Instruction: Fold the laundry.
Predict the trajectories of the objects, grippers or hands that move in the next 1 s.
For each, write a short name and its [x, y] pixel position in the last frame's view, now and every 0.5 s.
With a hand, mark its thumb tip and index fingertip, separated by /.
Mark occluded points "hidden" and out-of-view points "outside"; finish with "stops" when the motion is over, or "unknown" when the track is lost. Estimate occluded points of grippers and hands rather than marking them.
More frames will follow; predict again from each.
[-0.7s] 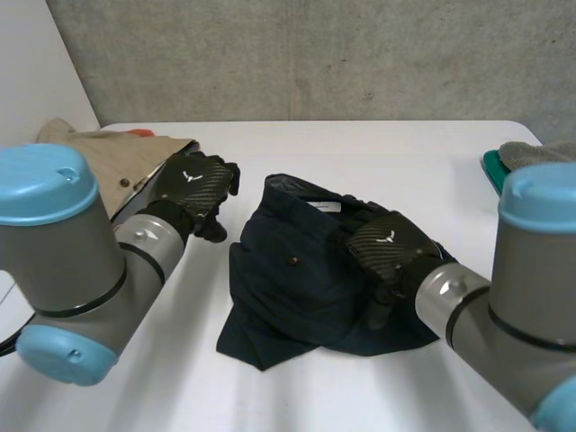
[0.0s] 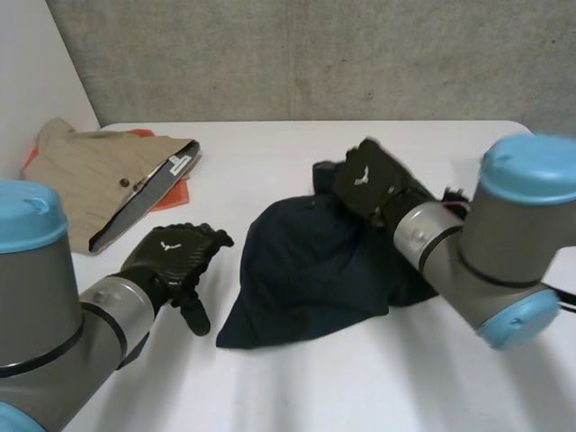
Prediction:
dark navy shorts: [335, 259] [393, 227] [333, 165]
left robot hand: [203, 330]/[230, 243] [257, 320]/[271, 269] [136, 96]/[146, 73]
right robot hand: [351, 207]/[333, 185] [422, 131]/[399, 104] [498, 74]/[477, 50]

